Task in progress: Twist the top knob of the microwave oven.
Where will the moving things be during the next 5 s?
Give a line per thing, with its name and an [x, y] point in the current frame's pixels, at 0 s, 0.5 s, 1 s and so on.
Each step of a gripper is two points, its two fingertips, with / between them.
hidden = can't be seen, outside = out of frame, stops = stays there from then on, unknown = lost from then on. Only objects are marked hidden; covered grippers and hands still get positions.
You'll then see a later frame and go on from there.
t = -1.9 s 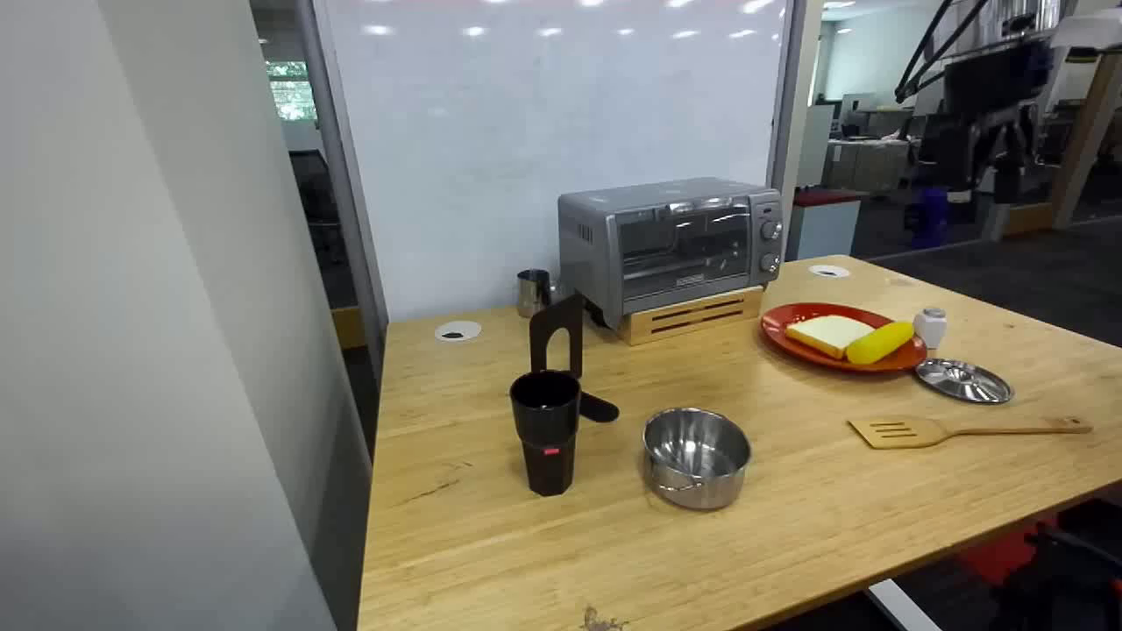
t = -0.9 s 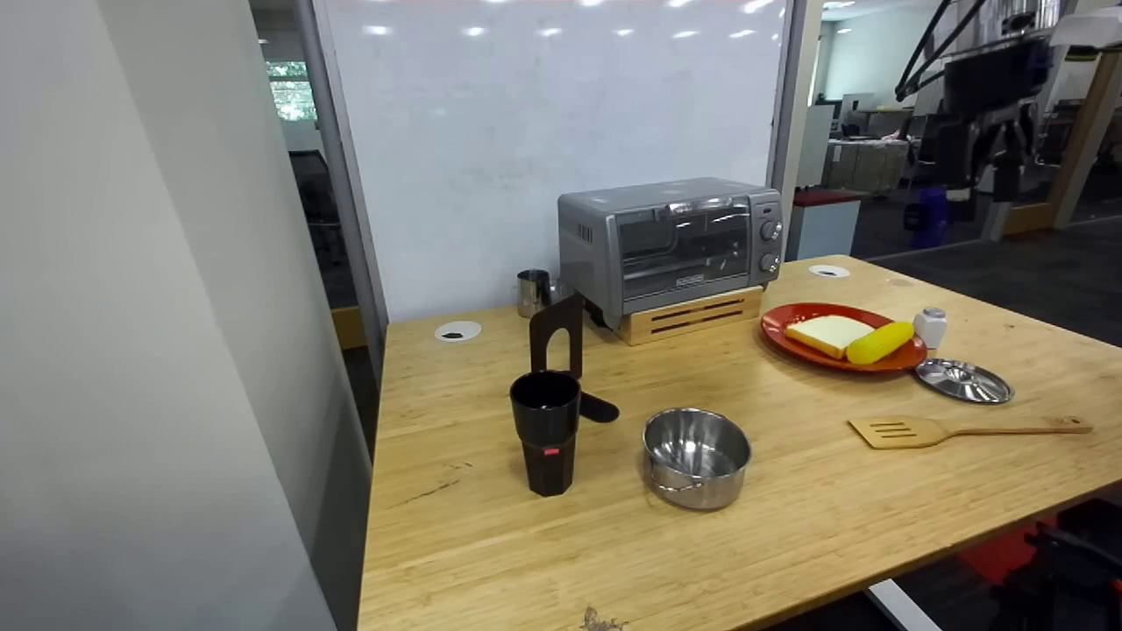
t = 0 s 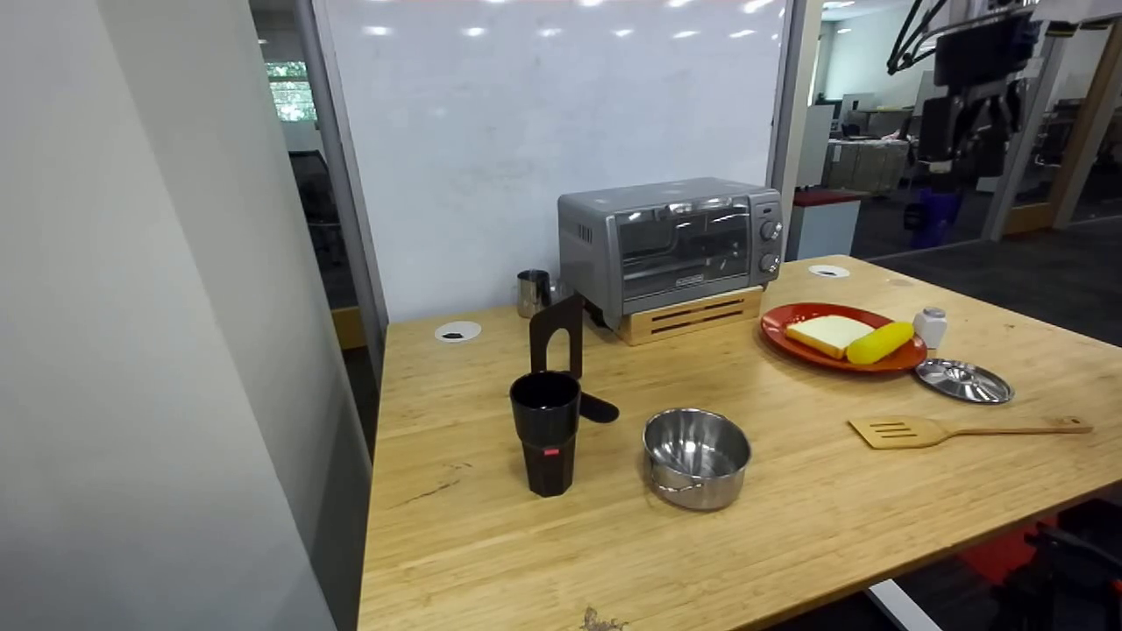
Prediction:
gripper: [986, 175]/[946, 192] [986, 175]/[946, 192] [986, 175]/[945, 191] [951, 139]/[918, 148] [871, 129]/[851, 121] [839, 184]/[816, 178] [811, 206]/[785, 200] [802, 217]/[776, 211] [797, 225]/[771, 218] stops

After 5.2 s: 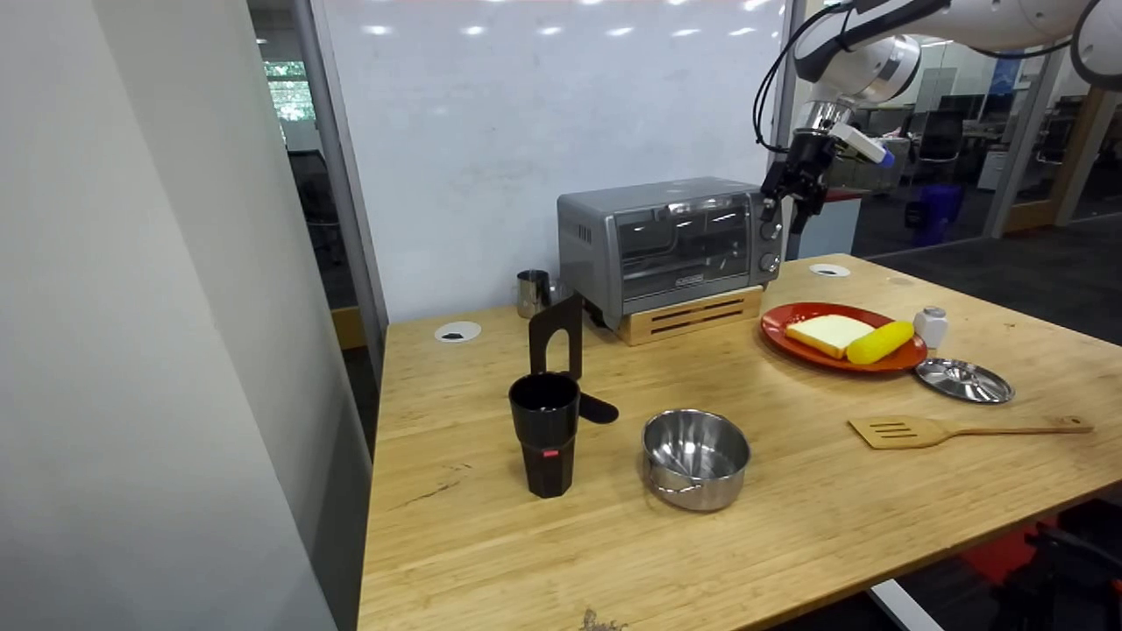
gripper: [795, 233]/[768, 223] [793, 239]/[767, 228] [786, 238]/[763, 229] [778, 239]/[769, 235] [780, 238]/[776, 237] [785, 236]/[781, 238] [788, 234]/[785, 237] [808, 223]/[802, 235] [828, 173]/[816, 203] [840, 141]/[818, 176] [829, 141]/[798, 175]

